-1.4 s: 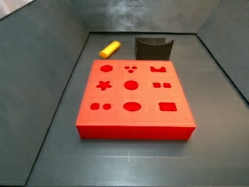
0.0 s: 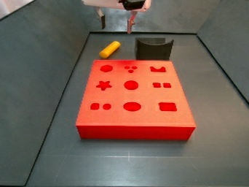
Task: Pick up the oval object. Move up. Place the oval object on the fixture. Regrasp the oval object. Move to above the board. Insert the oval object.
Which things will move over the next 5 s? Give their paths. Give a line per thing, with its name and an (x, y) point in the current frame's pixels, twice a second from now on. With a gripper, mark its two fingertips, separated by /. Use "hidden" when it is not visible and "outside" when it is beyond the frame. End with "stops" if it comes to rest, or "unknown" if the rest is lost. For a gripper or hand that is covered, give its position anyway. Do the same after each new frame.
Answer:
yellow oval peg: (110, 50) (110, 50) (110, 50) (110, 50) (111, 49) (112, 49) (112, 47) (112, 36) (112, 25) (112, 10) (116, 3)
gripper: (129, 33)/(106, 29) (125, 43)/(103, 39) (122, 55)/(102, 51) (119, 58)/(99, 55) (113, 57)/(104, 55) (114, 55)/(105, 54) (115, 54)/(106, 53) (115, 43)/(105, 42) (115, 31)/(105, 30) (114, 12)/(103, 12) (120, 2)/(108, 2)

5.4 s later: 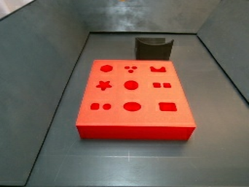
yellow oval peg: (122, 0) hidden (143, 0) (150, 3) (154, 6) (153, 16) (153, 30) (152, 41) (152, 43) stops
gripper: outside outside (150, 1)/(138, 2) (159, 5)/(146, 6) (165, 5)/(153, 5) (163, 11)/(151, 11) (161, 32)/(150, 31) (161, 40)/(151, 39) (169, 37)/(145, 36) (173, 19)/(147, 18) (178, 4)/(150, 2)

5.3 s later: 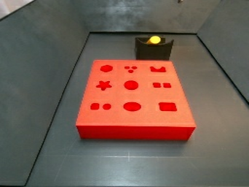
yellow oval peg: (152, 43) (152, 43) (152, 43) (152, 43) (152, 43) (152, 43) (152, 43) (152, 43) (153, 43) (160, 27) (165, 5)
gripper: (179, 2)/outside (178, 2)/outside (177, 2)/outside outside outside outside (167, 16)/(143, 15) (164, 33)/(142, 33) (160, 42)/(147, 42) (165, 26)/(154, 26) (173, 1)/(161, 1)

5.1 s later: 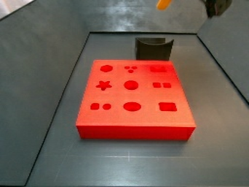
yellow oval peg: (166, 0) hidden hidden hidden hidden (137, 14) (140, 31) (141, 59) (139, 80) (137, 84) (135, 86)
gripper: outside outside outside outside outside outside (155, 24)/(131, 23) (153, 61)/(133, 61) (151, 74)/(131, 74) (147, 80)/(128, 80) (147, 81)/(127, 81)

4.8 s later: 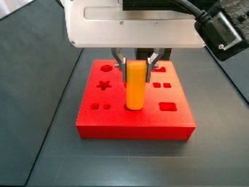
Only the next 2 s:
yellow oval peg: (136, 85) (134, 86) (133, 92) (140, 103) (139, 102)
red board with shaped holes: (135, 99) (135, 99) (135, 99) (141, 99) (140, 98)
gripper: (147, 80)/(128, 80) (146, 81)/(126, 81) (143, 88)/(125, 88) (151, 100)/(134, 101) (144, 98)/(127, 98)

